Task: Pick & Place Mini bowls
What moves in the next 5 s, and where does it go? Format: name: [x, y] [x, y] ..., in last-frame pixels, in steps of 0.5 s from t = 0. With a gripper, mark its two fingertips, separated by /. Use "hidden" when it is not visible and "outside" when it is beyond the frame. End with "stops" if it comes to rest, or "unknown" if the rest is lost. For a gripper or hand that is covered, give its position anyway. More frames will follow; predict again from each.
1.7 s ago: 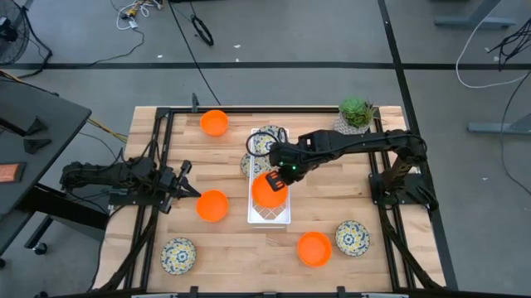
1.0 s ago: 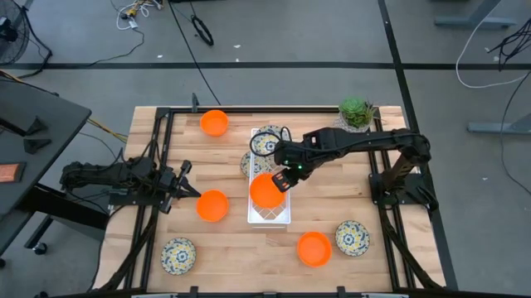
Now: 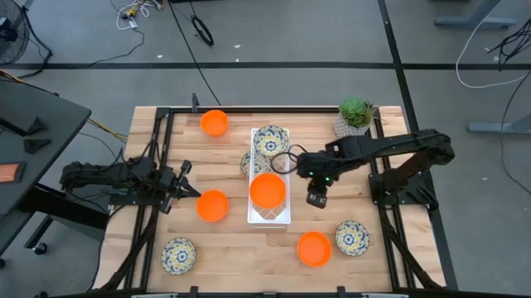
robot's right gripper: [309, 193]/[312, 184] [336, 204]/[333, 194] [353, 213]/[345, 204] [357, 218]/[357, 209] [362, 220]/[365, 211] [360, 226]/[363, 218] [356, 231]/[359, 223] [356, 228]/[360, 221] [356, 228]/[359, 222] [357, 226]/[357, 226] [355, 229]/[355, 229]

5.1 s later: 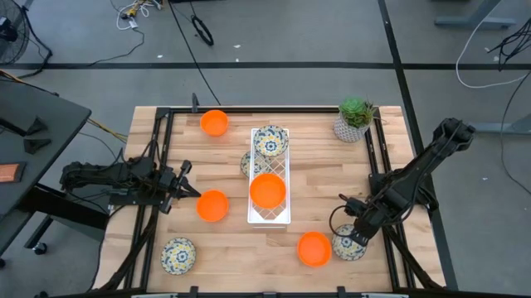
blue and yellow patterned bowl: [349, 243] [350, 237] [346, 226] [340, 214] [325, 195] [303, 171] [284, 150] [274, 139] [269, 130] [270, 127] [272, 132]
robot's right gripper: [355, 230]/[355, 230] [357, 225]/[357, 225] [357, 214]/[357, 214] [349, 199]/[349, 199] [341, 186]/[341, 186] [318, 167]/[318, 167] [299, 143]/[299, 143] [290, 135]/[290, 135] [286, 127]/[286, 127] stops

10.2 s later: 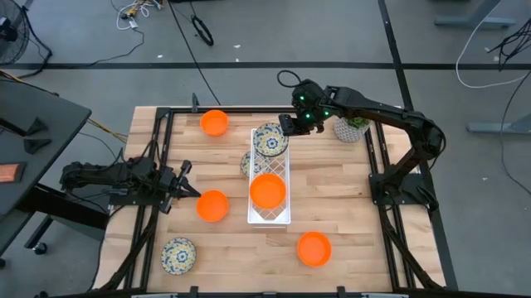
robot's right gripper: [283, 134]/[287, 134] [284, 131]/[290, 130] [281, 124]/[282, 122] [282, 133]/[282, 133] [281, 131]/[281, 131] [282, 133]/[282, 133] [284, 132]/[284, 132] [285, 133]/[285, 133] [279, 140]/[279, 140] [278, 152]/[278, 152] [277, 172]/[277, 172]

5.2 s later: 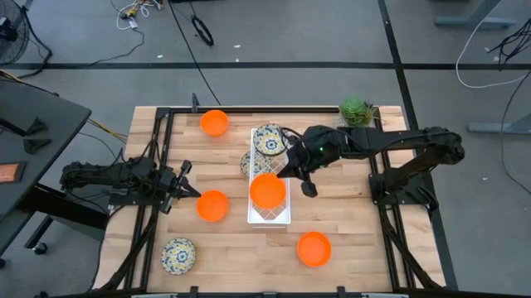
robot's right gripper: [278, 178]/[278, 178] [289, 210]/[289, 210] [307, 241]/[307, 241] [314, 244]/[314, 244] [319, 238]/[319, 238] [316, 241]/[316, 241] [316, 240]/[316, 240] [319, 239]/[318, 235] [322, 238]/[323, 228] stops

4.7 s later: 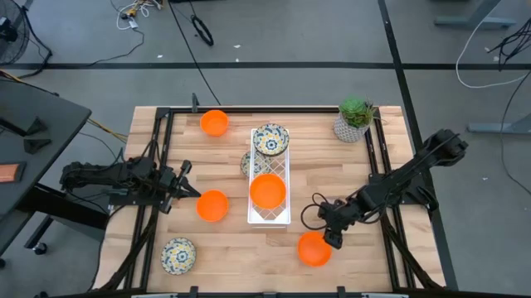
orange bowl: [314, 249] [315, 249] [315, 248] [318, 248] [313, 242] [304, 234] [295, 223] [284, 204] [274, 184] [270, 174] [270, 178]
robot's right gripper: [322, 240]/[325, 229] [322, 241]/[325, 231] [322, 240]/[323, 235] [322, 238]/[322, 238] [322, 239]/[322, 239] [312, 232]/[312, 232] [300, 208]/[300, 208] [284, 182]/[284, 182] [278, 170]/[278, 170] [282, 167]/[282, 167] [277, 167]/[277, 167]

